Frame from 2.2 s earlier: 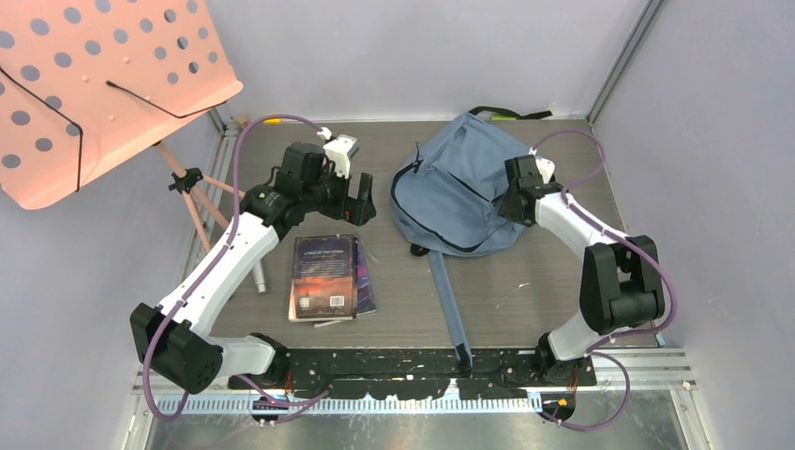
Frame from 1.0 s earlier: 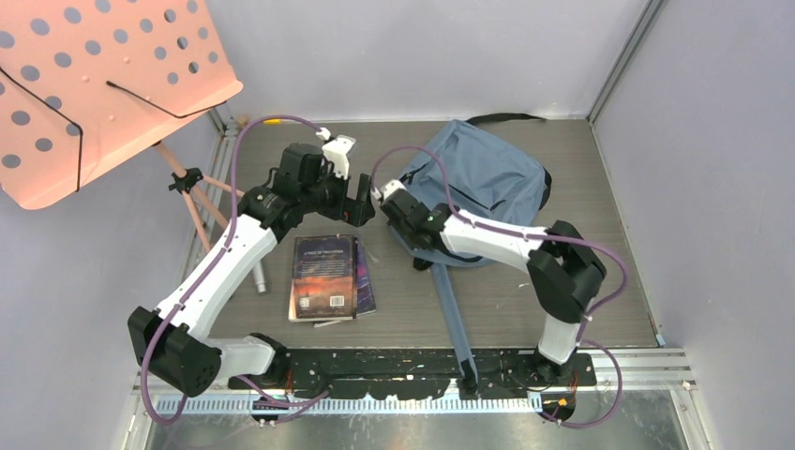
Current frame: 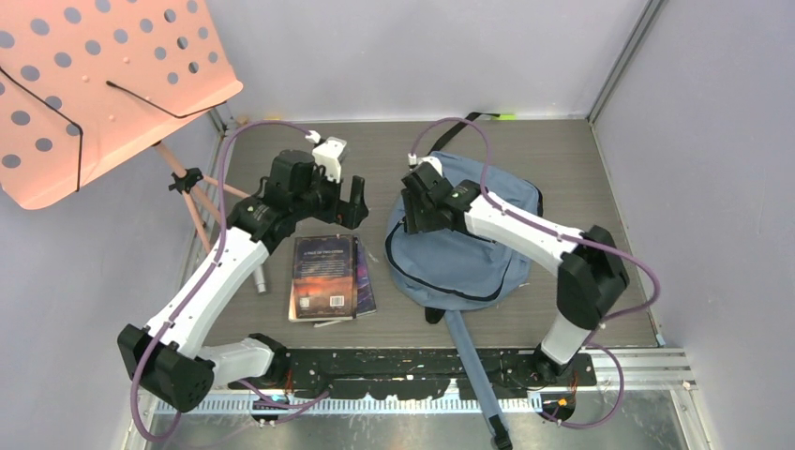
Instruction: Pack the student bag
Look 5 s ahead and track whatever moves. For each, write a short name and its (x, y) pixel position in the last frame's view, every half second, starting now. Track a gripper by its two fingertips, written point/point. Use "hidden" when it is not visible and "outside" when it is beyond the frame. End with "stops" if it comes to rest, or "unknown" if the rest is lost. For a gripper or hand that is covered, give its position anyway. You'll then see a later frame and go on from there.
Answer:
blue backpack: (463, 232) (463, 232) (462, 232) (462, 232) (462, 232) (462, 232) (462, 232) (458, 237) (450, 247) (450, 254) (450, 254)
robot's left gripper: (334, 198)/(368, 211) (333, 195)/(367, 208) (334, 195)/(368, 208) (335, 195)/(369, 208) (335, 195)/(369, 208) (336, 196)/(369, 208) (336, 196)/(370, 208) (337, 197)/(370, 209) (342, 201)/(375, 212) (366, 233)/(394, 236) (378, 247)/(397, 247)
robot's right gripper: (412, 227)/(433, 223) (399, 215)/(411, 218) (405, 217)/(417, 223) (407, 212)/(416, 217) (412, 214)/(412, 215) (408, 211)/(412, 213) (409, 211)/(409, 211) (387, 222)/(387, 222) (382, 251)/(382, 251) stops

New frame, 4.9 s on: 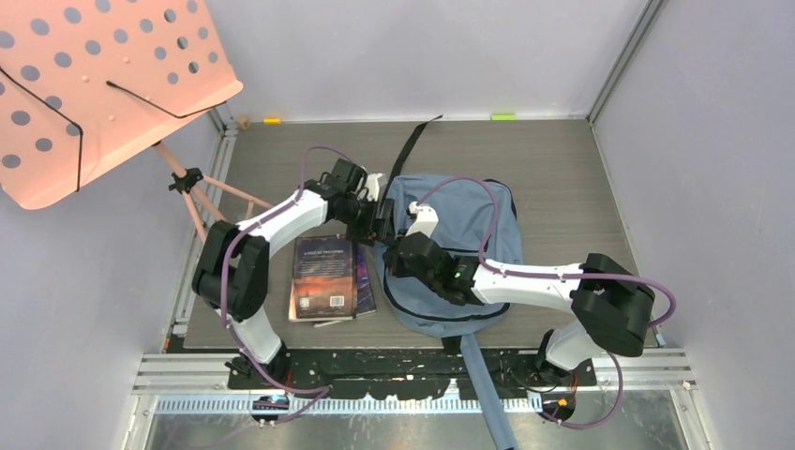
blue backpack: (450, 254) (450, 255) (449, 258) (448, 260) (448, 261) (449, 260) (453, 251) (457, 238) (462, 224) stops
robot's left gripper: (375, 244)/(397, 245) (390, 248)/(393, 248) (393, 244)/(394, 244) (376, 241)/(394, 241) (372, 264)/(394, 267) (385, 266)/(386, 266) (384, 254)/(385, 254) (396, 211)/(397, 211) (375, 199)/(399, 202) (369, 243)/(392, 240) (389, 258)/(410, 253)
robot's right gripper: (386, 256)/(386, 256) (382, 261)/(382, 261) (379, 270)/(379, 270) (381, 273)/(381, 273) (381, 273)/(381, 273) (383, 274)/(383, 273) (389, 279)/(389, 279) (398, 282)/(398, 282) (402, 277)/(402, 277) stops

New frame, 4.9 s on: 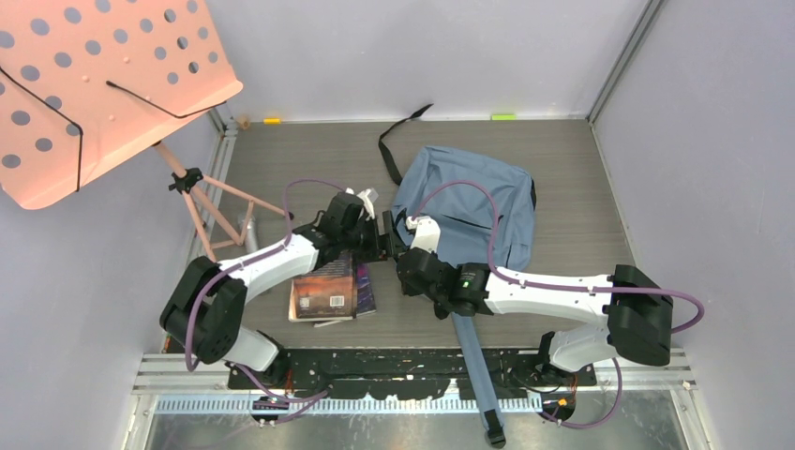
blue backpack: (463, 221) (463, 221) (456, 217) (459, 212) (462, 212) (462, 214) (463, 215) (455, 216) (446, 218) stops
robot's left gripper: (387, 257)/(409, 252) (403, 259)/(405, 258) (391, 242)/(392, 241) (395, 207)/(396, 207) (372, 204)/(393, 204) (394, 260)/(415, 258) (400, 254)/(414, 250) (400, 255)/(401, 255) (372, 239)/(373, 239) (370, 234)/(391, 238) (394, 247)/(408, 270)
robot's right gripper: (401, 274)/(401, 274) (402, 274)/(402, 274) (407, 271)/(407, 271) (416, 265)/(416, 265) (414, 269)/(414, 269) (409, 271)/(409, 271) (408, 271)/(408, 271) (411, 270)/(411, 270) (424, 273)/(424, 273) (435, 274)/(435, 274) (435, 273)/(435, 273)

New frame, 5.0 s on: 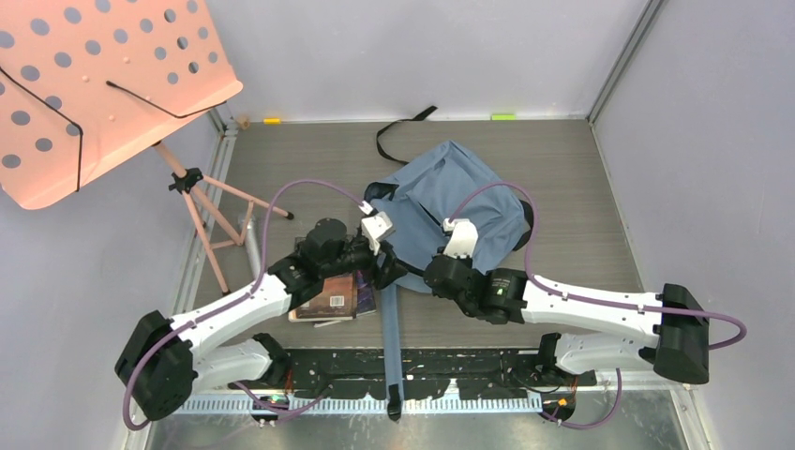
robot's left gripper: (393, 247)/(407, 270) (412, 253)/(422, 281) (417, 269)/(418, 271) (408, 277)/(409, 278) (404, 279)/(405, 281) (397, 279)/(398, 281) (397, 277)/(405, 290) (380, 239)/(406, 266) (338, 232)/(366, 236) stops
robot's right gripper: (435, 273)/(435, 273) (437, 275)/(437, 275) (439, 273)/(440, 273) (455, 262)/(455, 262) (460, 274)/(460, 274) (483, 261)/(483, 261) (493, 254)/(497, 255) (470, 247)/(498, 246) (415, 290)/(433, 278) (409, 288)/(422, 279) (411, 285)/(421, 278)

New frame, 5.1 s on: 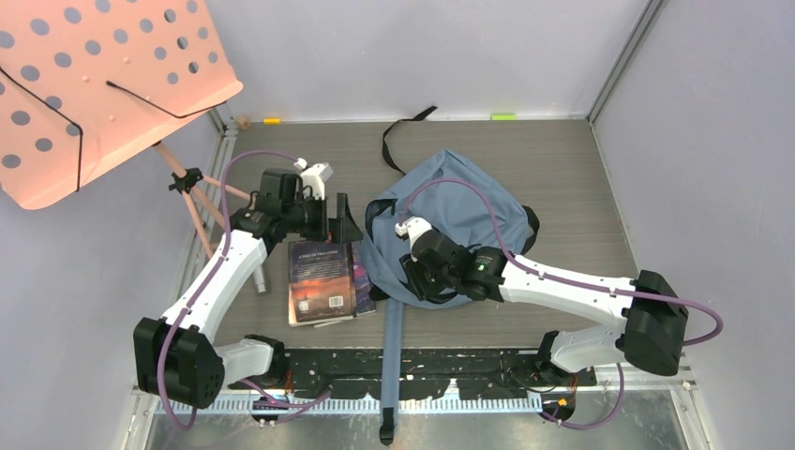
blue backpack: (446, 231) (446, 231) (446, 231) (447, 231) (451, 232) (460, 236) (467, 239) stops
robot's left gripper: (334, 232)/(362, 235) (334, 233)/(362, 236) (346, 252)/(369, 245) (360, 250)/(382, 242) (384, 259)/(386, 258) (400, 281)/(402, 281) (401, 284)/(411, 283) (378, 265)/(407, 269) (321, 267)/(358, 271) (273, 269)/(307, 255) (292, 288)/(320, 269)
robot's right gripper: (410, 288)/(420, 280) (407, 291)/(415, 285) (425, 259)/(425, 259) (444, 247)/(444, 247) (478, 211)/(478, 211) (520, 204)/(520, 204) (506, 209)/(517, 211) (493, 206)/(518, 210) (490, 221)/(516, 224) (485, 224)/(513, 228) (483, 220)/(512, 223)

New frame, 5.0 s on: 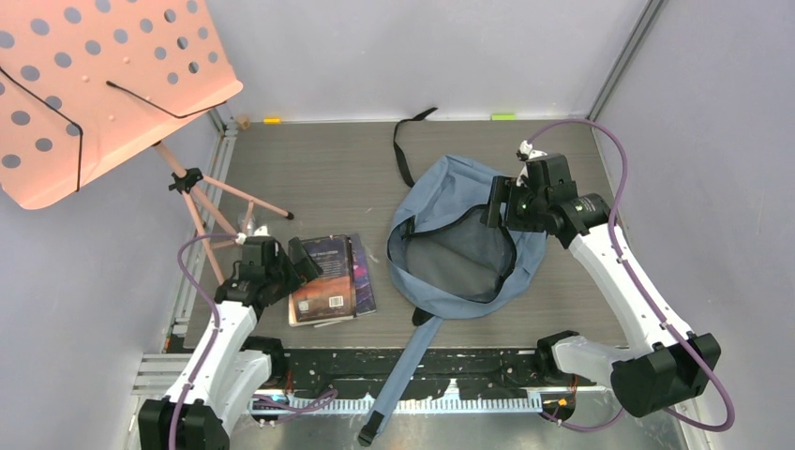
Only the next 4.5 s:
dark book with orange sunset cover: (322, 278) (335, 274) (340, 273) (343, 276) (343, 276) (342, 275) (341, 274) (341, 273) stops
book with yellow and light blue cover: (319, 282) (332, 279) stops
robot's left gripper: (291, 287)/(320, 269) (306, 281)/(312, 277) (311, 272)/(313, 271) (309, 258)/(310, 258) (303, 276)/(318, 265) (307, 282)/(319, 273) stops
robot's right gripper: (483, 220)/(512, 223) (479, 220)/(507, 223) (471, 222)/(498, 224) (421, 227)/(447, 226) (368, 257)/(391, 255) (355, 261)/(374, 260) (350, 263)/(366, 263) (350, 256)/(359, 257) (341, 253)/(349, 254) (339, 271)/(345, 271)

